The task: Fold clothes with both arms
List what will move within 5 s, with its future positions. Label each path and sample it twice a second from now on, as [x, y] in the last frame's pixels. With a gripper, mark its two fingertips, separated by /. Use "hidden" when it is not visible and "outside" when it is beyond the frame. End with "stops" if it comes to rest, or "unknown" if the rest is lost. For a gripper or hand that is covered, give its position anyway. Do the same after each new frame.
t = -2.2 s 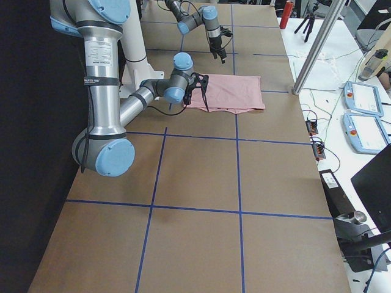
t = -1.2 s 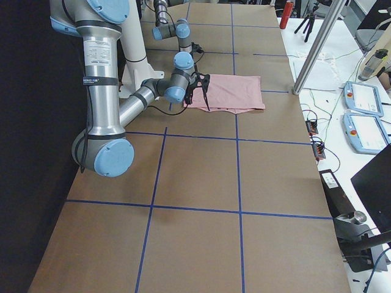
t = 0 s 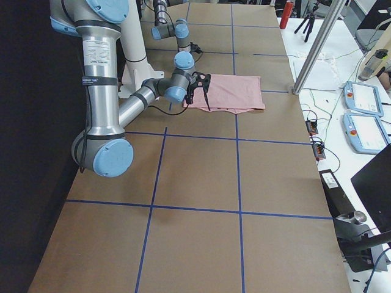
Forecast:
robot's right gripper: [195, 88]/[192, 102] [195, 88]/[192, 103] [195, 90]/[191, 104] [196, 88]/[189, 98] [192, 92]/[186, 101] [191, 97]/[184, 106] stops

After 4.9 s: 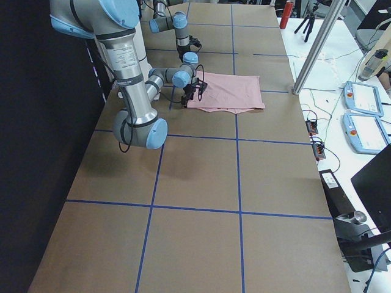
pink cloth: [225, 93] [225, 93] [225, 92] [224, 92] [223, 91] [221, 90] [219, 89] [216, 87] [221, 88] [226, 89] [231, 90]
robot's left gripper: [187, 72]/[188, 72] [187, 72]/[187, 72] [187, 72]/[187, 72] [187, 72]/[187, 72] [187, 73]/[187, 73] [185, 69]/[185, 69] [176, 67]/[176, 67] [185, 62]/[185, 62] [203, 62]/[203, 62] [220, 64]/[220, 64] [243, 66]/[247, 68]
robot's right gripper: [191, 100]/[185, 108] [191, 101]/[186, 108] [190, 102]/[186, 107] [190, 101]/[188, 104] [190, 101]/[190, 101] [190, 96]/[189, 97] [182, 89]/[182, 90] [190, 89]/[190, 90] [211, 88]/[210, 89] [226, 90]/[226, 91] [245, 92]/[243, 95]

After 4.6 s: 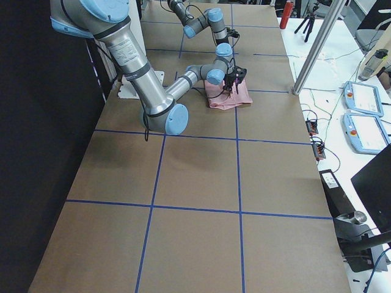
robot's left gripper: [227, 65]/[227, 65] [244, 64]/[250, 67] [246, 59]/[252, 63] [248, 41]/[252, 44] [247, 18]/[248, 23] outside/[237, 6] outside outside/[225, 1] outside/[222, 1] outside/[219, 1] outside/[218, 1]
robot's right gripper: [230, 90]/[230, 91] [248, 92]/[246, 96] [261, 91]/[254, 102] [273, 100]/[268, 112] [270, 129]/[270, 143] [244, 174]/[248, 193] [218, 190]/[220, 212] [216, 187]/[218, 209] [219, 180]/[219, 201] [219, 180]/[218, 201] [217, 179]/[216, 200]

